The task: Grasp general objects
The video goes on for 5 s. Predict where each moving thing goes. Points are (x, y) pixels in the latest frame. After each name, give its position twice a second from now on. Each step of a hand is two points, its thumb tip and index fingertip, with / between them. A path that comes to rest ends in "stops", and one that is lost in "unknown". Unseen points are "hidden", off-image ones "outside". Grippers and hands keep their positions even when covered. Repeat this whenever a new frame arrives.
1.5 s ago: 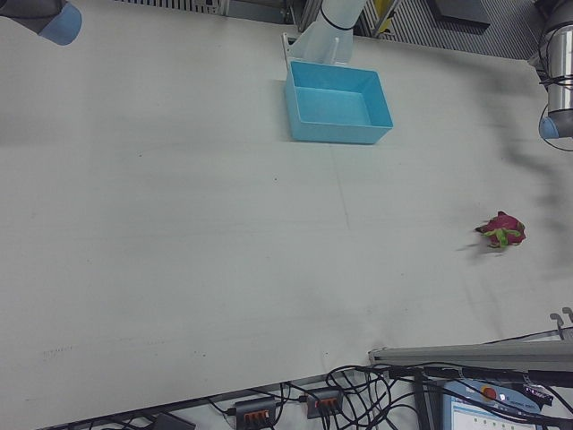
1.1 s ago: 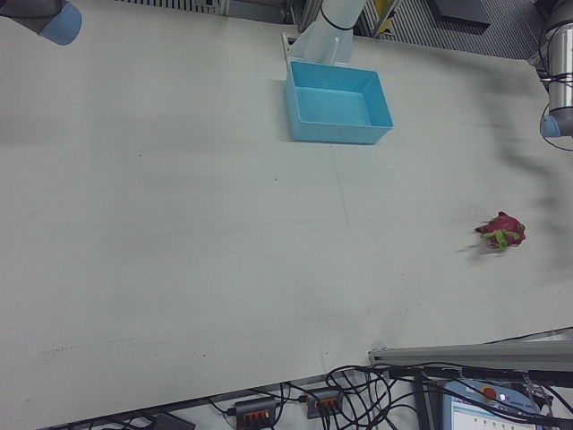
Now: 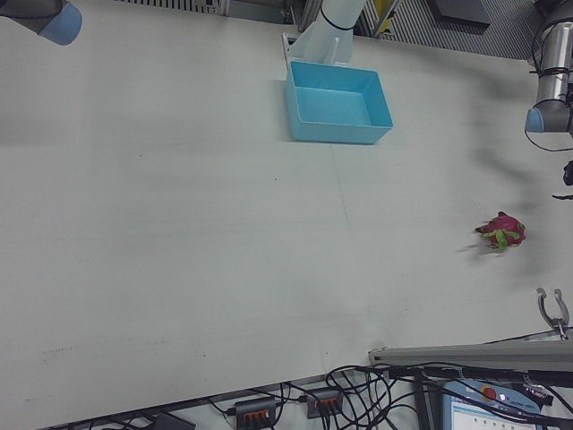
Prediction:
five-fingered robot hand: (552, 196)/(571, 225) (537, 198)/(555, 227) (522, 200)/(537, 230) (507, 201)/(519, 232) (521, 202)/(539, 230) (529, 201)/(549, 228) (528, 199)/(547, 226) (522, 202)/(537, 231) (520, 201)/(534, 229) (519, 198)/(534, 224) (509, 200)/(521, 226)

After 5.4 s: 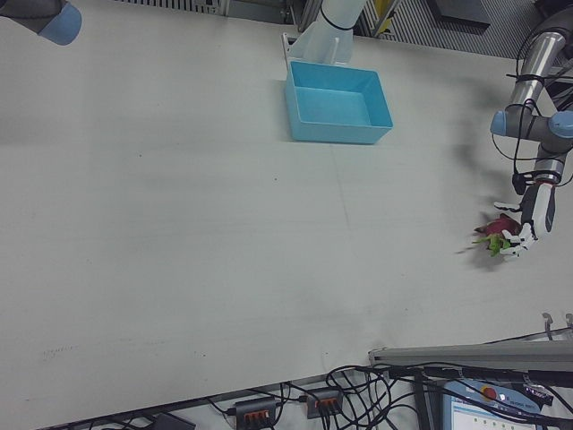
pink dragon fruit: (500, 233) (500, 234) (500, 235) (501, 236) (501, 236) (496, 225) (491, 215) (484, 204) (470, 187) (395, 121) (351, 77)
five-fingered robot hand: (494, 204)/(503, 232) (494, 206)/(502, 234) (494, 207)/(500, 237) (495, 207)/(500, 238) (495, 207)/(500, 240) (491, 197)/(496, 229) (486, 187)/(492, 219) (481, 176)/(487, 206) (472, 160)/(475, 184) (398, 102)/(390, 112) (356, 64)/(341, 64)

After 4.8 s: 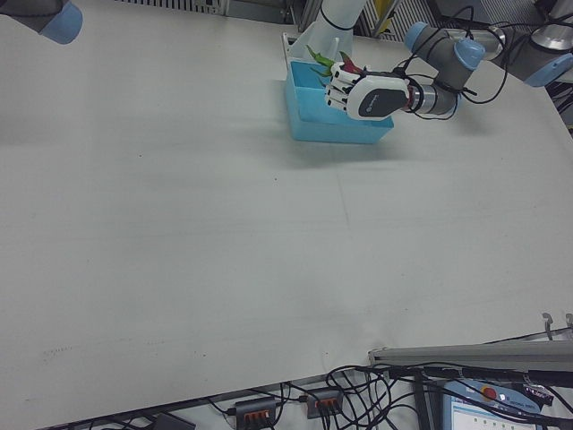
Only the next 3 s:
pink dragon fruit: (346, 78) (360, 76) (371, 74) (363, 68) (349, 100) (345, 99) (341, 97)
five-fingered robot hand: (351, 64)/(335, 65) (364, 63)/(351, 62) (376, 61)/(365, 58) (373, 56)/(361, 49) (370, 54)/(349, 52) (436, 104)/(435, 107) (502, 154)/(520, 161)

